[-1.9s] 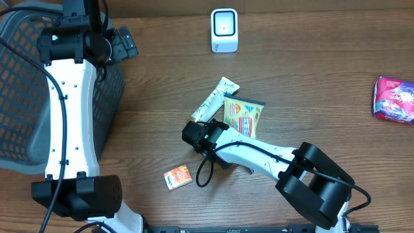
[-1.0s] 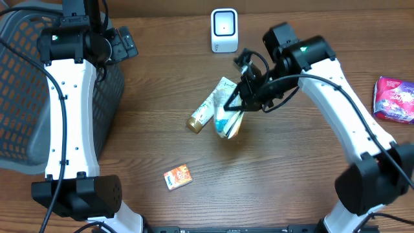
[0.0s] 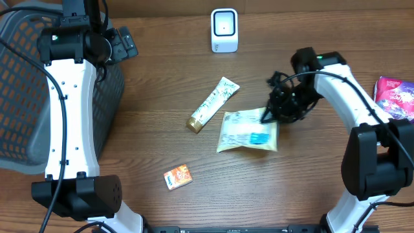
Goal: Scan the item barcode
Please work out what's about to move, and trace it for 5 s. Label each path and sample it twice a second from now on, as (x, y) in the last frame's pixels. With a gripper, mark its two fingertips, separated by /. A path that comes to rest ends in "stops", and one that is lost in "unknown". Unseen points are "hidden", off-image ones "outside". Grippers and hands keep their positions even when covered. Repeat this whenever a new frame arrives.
pale yellow snack bag: (248, 130) (259, 132) (259, 132) (259, 132) (259, 132) (259, 132) (259, 132) (259, 132) (258, 131) (255, 127) (254, 120)
robot's right gripper: (262, 123)/(265, 123) (272, 121)/(301, 122) (260, 115)/(285, 132) (316, 130)/(350, 155) (291, 137)/(312, 163) (271, 144)/(284, 173) (257, 135)/(269, 162) (261, 128)/(273, 155) (252, 125)/(263, 151) (257, 129)/(260, 139) (256, 127)/(257, 128)

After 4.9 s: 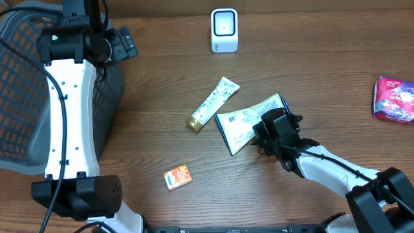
pale yellow snack bag: (254, 124) (251, 108) (270, 75) (270, 45) (241, 27) (228, 11) (219, 11) (215, 9) (218, 7) (232, 4) (263, 16)
robot's right gripper: (258, 128)/(258, 129) (253, 114)/(253, 114) (270, 84)/(270, 84) (280, 51)/(280, 51) (254, 34)/(254, 34) (238, 15)/(238, 15) (226, 9)/(226, 9) (227, 10)/(227, 10) (228, 10)/(228, 10) (234, 11)/(234, 11) (265, 4)/(265, 4)

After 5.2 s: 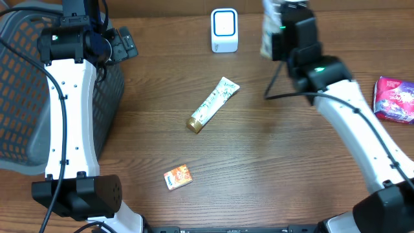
pale yellow snack bag: (278, 26) (334, 59) (390, 92) (413, 123) (413, 144) stops
white tube with gold cap: (213, 104) (213, 104) (213, 104) (213, 104) (213, 104) (213, 105) (212, 106) (211, 108) (210, 111) (213, 112) (214, 113)
robot's right gripper: (290, 31)/(290, 31) (395, 67)/(395, 67) outside (391, 30)/(409, 59) (224, 80)/(245, 91) (200, 104)/(221, 119) (197, 98)/(217, 117) (206, 111)/(209, 115) (199, 124)/(203, 127) (224, 111)/(231, 117) (226, 90)/(248, 105)

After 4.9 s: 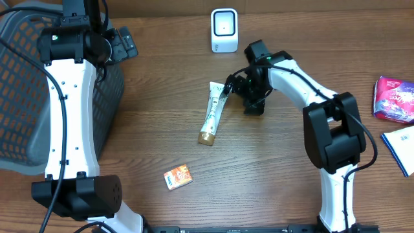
white tube with gold cap: (214, 113) (214, 113) (213, 112) (223, 115) (254, 123) (259, 104) (254, 133) (237, 138) (246, 126) (259, 110) (258, 107)
robot's right gripper: (222, 97)/(245, 110) (221, 79)/(242, 96) (218, 94)/(223, 97) (223, 101)/(223, 101) (254, 101)/(255, 101) (255, 91)/(255, 91) (239, 117)/(239, 117) (227, 127)/(227, 127) (240, 105)/(240, 105) (243, 95)/(243, 95) (227, 111)/(251, 101)

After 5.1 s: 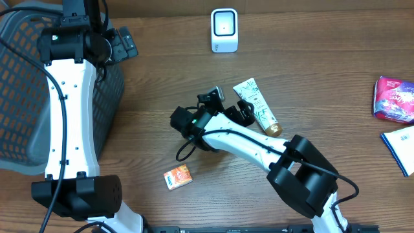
white tube with gold cap: (257, 107) (256, 111) (253, 114) (250, 117) (243, 120) (232, 125) (221, 130) (211, 133) (201, 134) (193, 142) (191, 140)
robot's right gripper: (230, 119)/(254, 107) (250, 131)/(277, 118) (261, 135)/(283, 128) (261, 137)/(272, 135) (233, 140)/(243, 143) (219, 129)/(226, 138) (214, 128)/(223, 139) (202, 137)/(211, 149) (193, 132)/(202, 145) (184, 141)/(194, 153) (178, 138)/(187, 151)

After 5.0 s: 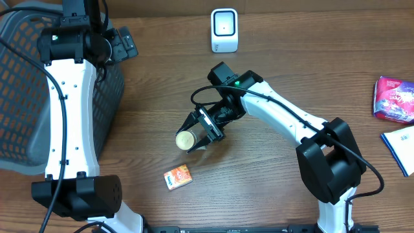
white tube with gold cap: (191, 140) (210, 135) (214, 134) (214, 134) (211, 134) (207, 132) (204, 132) (204, 132) (204, 132) (204, 132) (207, 127)
robot's right gripper: (178, 138)/(187, 151) (194, 122)/(204, 137) (212, 110)/(236, 127) (230, 120)/(253, 136) (225, 117)/(237, 143) (227, 124)/(228, 125) (224, 118)/(231, 128) (211, 110)/(231, 131) (204, 114)/(225, 133) (214, 121)/(219, 125) (216, 115)/(217, 115)

